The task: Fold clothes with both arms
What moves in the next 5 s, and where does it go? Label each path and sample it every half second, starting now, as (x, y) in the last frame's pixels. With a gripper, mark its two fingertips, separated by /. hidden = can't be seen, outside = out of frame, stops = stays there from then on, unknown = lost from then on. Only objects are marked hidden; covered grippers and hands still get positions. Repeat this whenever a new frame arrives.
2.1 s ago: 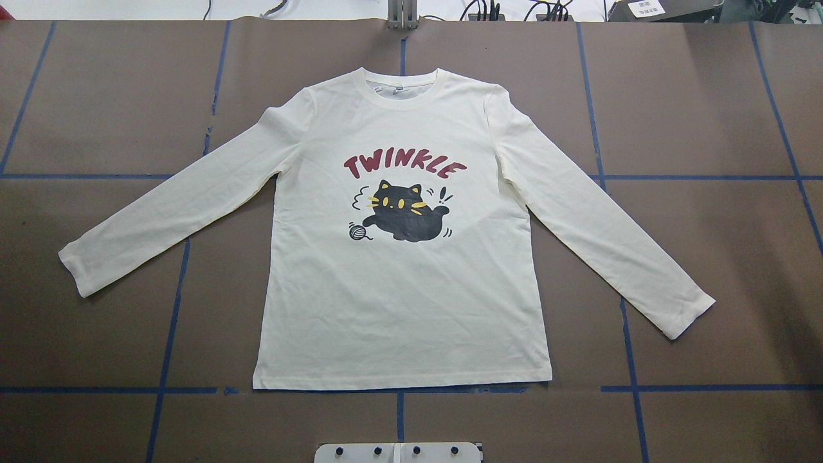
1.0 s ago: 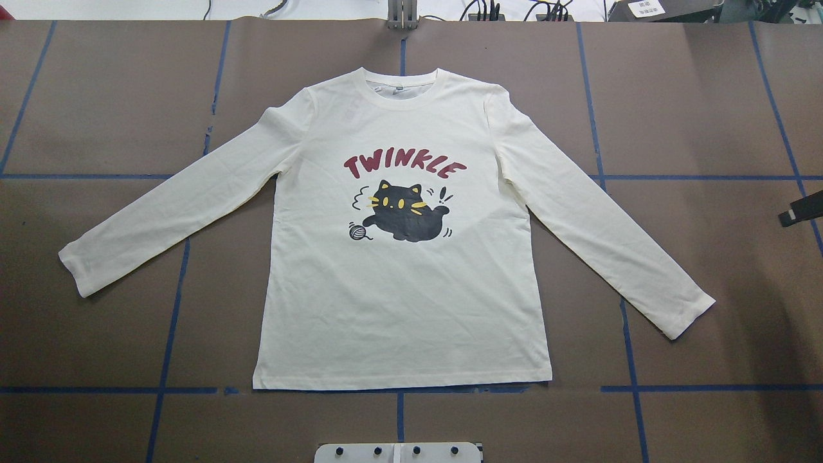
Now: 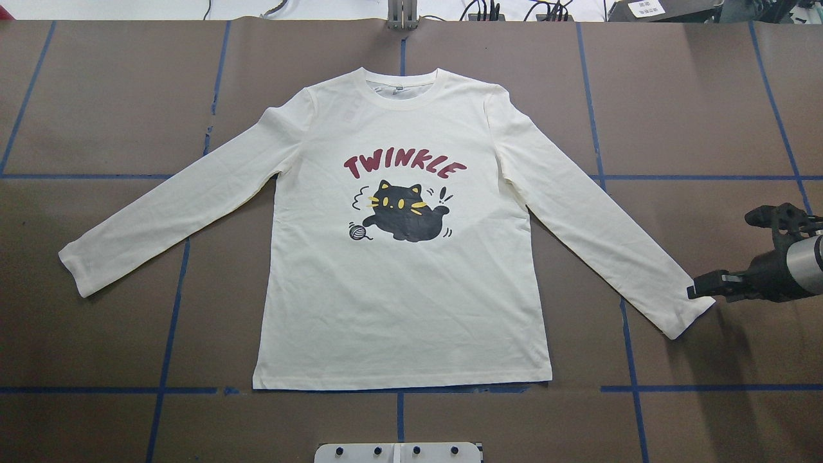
white long-sleeve shirt: (397, 232) (397, 232) (397, 232) (397, 232) (397, 232) (396, 231) (390, 230) (379, 228) (375, 229) stops
robot's right gripper: (689, 293)/(725, 296) (695, 296)/(728, 299) (698, 298)/(723, 300) (700, 299)/(719, 301) (704, 300)/(705, 300) (672, 282)/(673, 282) (572, 202)/(572, 202) (428, 154)/(429, 154) (303, 176)/(303, 176) (267, 197)/(267, 197) (249, 190)/(265, 195)

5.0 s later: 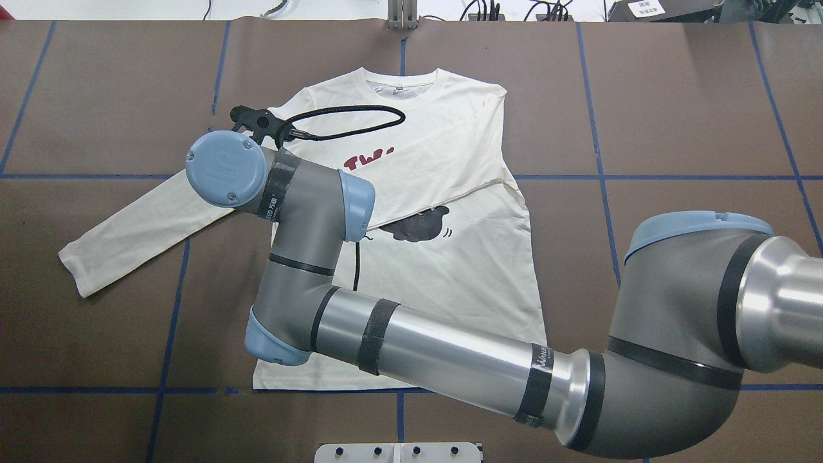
white long-sleeve shirt: (370, 232) (370, 232) (370, 232) (370, 232) (370, 232) (370, 232) (370, 232) (370, 232) (378, 230) (386, 229) (396, 231)
robot's left gripper: outside outside outside/(31, 210) (35, 214)/(76, 217) (49, 232)/(86, 236) (52, 245)/(87, 249) (56, 252)/(86, 256) (83, 248)/(84, 248) (130, 209)/(132, 210) (267, 175)/(268, 174) (439, 184)/(440, 184)
robot's right gripper: (250, 190)/(264, 195) (271, 161)/(310, 178) (434, 151)/(470, 168) (545, 156)/(581, 169) (560, 159)/(596, 172) (560, 159)/(596, 172) (559, 159)/(595, 171) (560, 159)/(596, 172) (563, 160)/(600, 173) (574, 165)/(617, 180) (586, 169)/(632, 185)

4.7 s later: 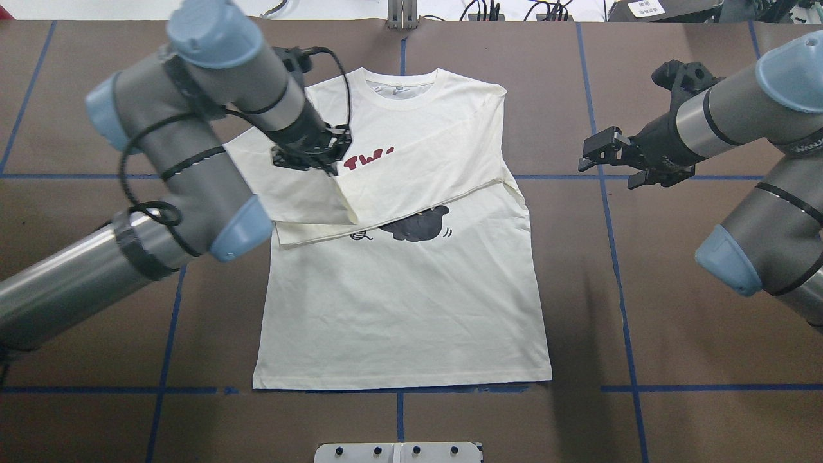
robot's left gripper: (338, 172)/(339, 172) (477, 199)/(478, 199) (513, 219)/(514, 218) (517, 211)/(518, 211) (515, 201)/(525, 196) (454, 200)/(475, 189) (346, 211)/(366, 201) (304, 237)/(333, 223) (302, 238)/(332, 223) (302, 238)/(331, 223) (290, 249)/(320, 233)
robot's right gripper: (579, 167)/(625, 183) (590, 171)/(636, 187) (602, 176)/(648, 192) (646, 193)/(694, 206) (656, 197)/(703, 209) (620, 214)/(666, 229) (547, 287)/(588, 305) (527, 353)/(565, 372) (528, 368)/(558, 383) (542, 374)/(545, 375) (539, 371)/(540, 372)

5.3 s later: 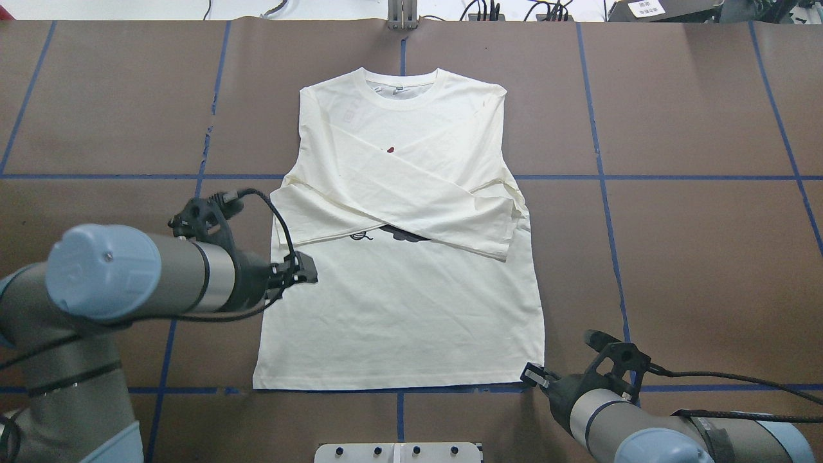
white long-sleeve shirt: (401, 234) (401, 234) (401, 234) (401, 234) (401, 234) (401, 236) (401, 233) (401, 213) (400, 191) (400, 176) (398, 168)
robot's left gripper: (283, 289)/(315, 274) (258, 378)/(294, 364) (247, 391)/(280, 379) (249, 391)/(275, 381) (262, 386)/(263, 386) (261, 386)/(262, 386) (253, 372)/(253, 372) (273, 272)/(274, 271) (272, 199)/(273, 198) (266, 154)/(267, 154) (256, 125)/(256, 124)
robot's right gripper: (537, 370)/(538, 371) (536, 370)/(537, 371) (537, 370)/(538, 370) (538, 370)/(539, 370) (538, 369)/(539, 370) (542, 368)/(543, 369) (557, 350)/(558, 351) (543, 283)/(544, 284) (523, 208)/(524, 208) (520, 144)/(522, 144) (511, 111)/(512, 112)

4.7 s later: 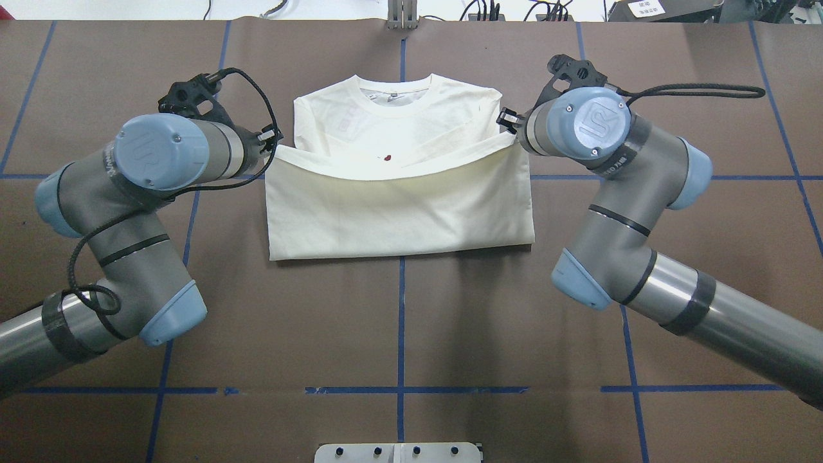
white long-sleeve shirt: (400, 171) (396, 166) (393, 160) (390, 156) (390, 156) (390, 156) (390, 156) (391, 157) (395, 162) (449, 233) (478, 305)
robot's left gripper: (260, 139)/(260, 139) (255, 117)/(255, 116) (254, 110)/(254, 110) (253, 111)/(255, 110) (242, 111)/(257, 104) (247, 118)/(262, 112) (248, 121)/(264, 115) (250, 120)/(266, 114) (252, 120)/(267, 114) (274, 123)/(291, 116) (307, 159)/(329, 148)
robot's right gripper: (521, 127)/(522, 127) (504, 107)/(505, 108) (508, 104)/(509, 104) (505, 102)/(507, 103) (497, 101)/(512, 107) (509, 161)/(532, 173) (508, 191)/(536, 209) (509, 204)/(526, 214) (517, 223)/(518, 224) (540, 321)/(541, 322) (535, 461)/outside

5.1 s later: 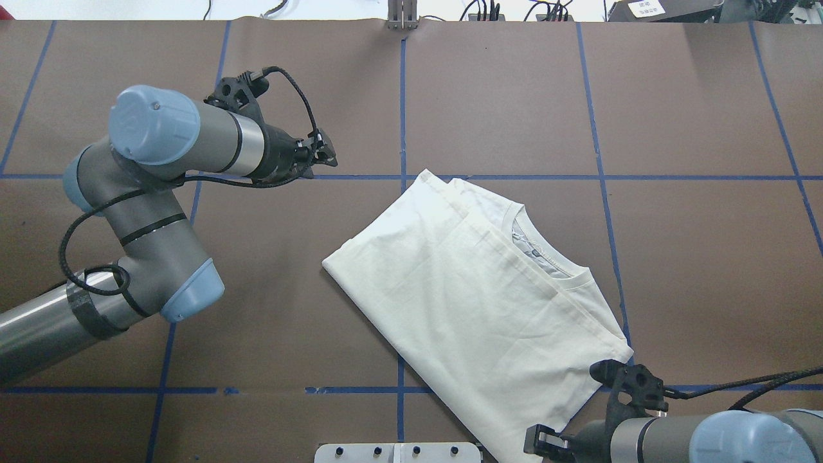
white long-sleeve shirt: (478, 313) (478, 313) (478, 313) (478, 313) (468, 304) (435, 273) (410, 233) (396, 211) stops
robot's left gripper: (314, 176)/(336, 165) (325, 260)/(346, 248) (322, 274)/(341, 264) (321, 272)/(336, 264) (326, 250)/(326, 250) (312, 171)/(312, 171) (328, 84)/(328, 83) (330, 124)/(354, 109) (325, 135)/(349, 120) stops
robot's right gripper: (528, 452)/(552, 461) (535, 310)/(580, 339) (532, 281)/(575, 310) (532, 281)/(575, 310) (533, 281)/(576, 310) (531, 279)/(574, 308) (511, 272)/(553, 302) (480, 285)/(522, 313) (453, 298)/(493, 322) (448, 302)/(479, 323) (448, 302)/(476, 321)

